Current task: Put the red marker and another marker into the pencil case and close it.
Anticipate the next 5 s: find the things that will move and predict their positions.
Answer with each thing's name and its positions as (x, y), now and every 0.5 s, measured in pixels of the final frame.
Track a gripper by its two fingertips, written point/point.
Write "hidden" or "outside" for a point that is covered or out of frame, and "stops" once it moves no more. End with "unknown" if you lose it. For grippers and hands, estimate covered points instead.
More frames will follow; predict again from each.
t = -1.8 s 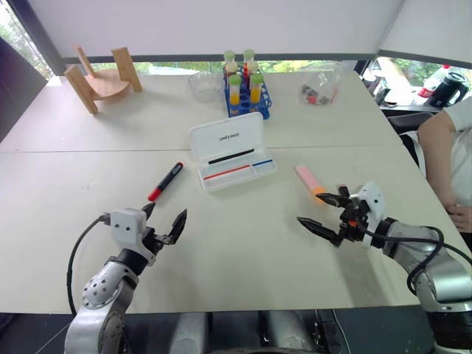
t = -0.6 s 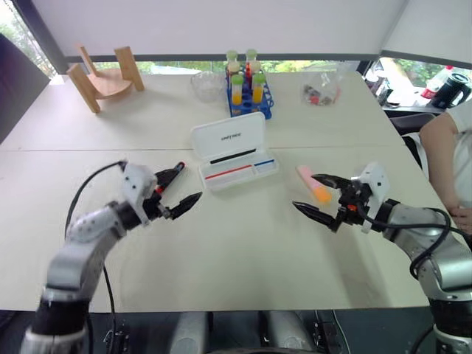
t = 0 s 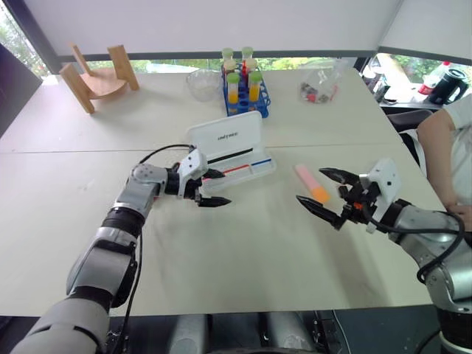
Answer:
translucent white pencil case: (230, 152) (227, 179) (224, 195) (224, 199) (226, 200) (226, 200) (226, 200) (226, 200) (225, 200) (222, 200) (219, 199)
red and black marker: (166, 181) (163, 181) (162, 182) (164, 181) (165, 181) (159, 177) (195, 178) (223, 193) (224, 204) (221, 204) (218, 204)
pink and orange highlighter: (312, 184) (310, 183) (310, 182) (313, 182) (313, 182) (313, 182) (313, 182) (313, 182) (311, 183) (297, 185) (284, 188)
left gripper: (225, 175)/(232, 201) (213, 208)/(217, 219) (207, 227)/(209, 233) (182, 204)/(189, 226) (157, 178)/(173, 199) (152, 176)/(162, 183) (188, 178)/(191, 185) (217, 183)/(216, 205) (217, 182)/(215, 215) (190, 184)/(194, 214) (162, 185)/(173, 214)
right gripper: (319, 170)/(296, 195) (319, 165)/(296, 191) (317, 165)/(295, 191) (314, 166)/(294, 193) (311, 164)/(292, 193) (312, 163)/(292, 193) (316, 162)/(296, 191) (321, 161)/(299, 190) (319, 164)/(297, 191) (303, 171)/(287, 193) (287, 178)/(277, 196)

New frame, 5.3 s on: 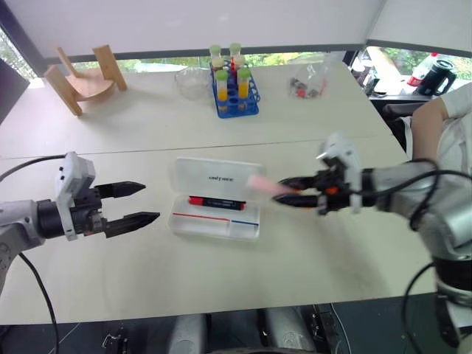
pink and orange highlighter: (276, 190) (208, 217) (205, 224) (208, 223) (202, 228) stops
small black eraser: hidden (338, 187) (339, 187) (342, 189) (336, 186) (324, 188) (277, 204) (251, 220) (243, 232) stops
left gripper: (146, 186)/(160, 214) (142, 193)/(155, 223) (141, 199)/(153, 233) (148, 194)/(160, 227) (157, 188)/(167, 220) (156, 189)/(168, 220) (160, 188)/(172, 218) (164, 192)/(177, 223) (162, 195)/(176, 224) (175, 180)/(183, 200) (188, 166)/(189, 175)
right gripper: (277, 182)/(271, 198) (207, 208)/(203, 226) (215, 197)/(208, 222) (291, 151)/(272, 173) (346, 184)/(324, 192) (323, 184)/(317, 189) (274, 200)/(270, 209) (247, 214)/(244, 225) (240, 211)/(239, 243) (265, 193)/(258, 223) (290, 175)/(276, 204)

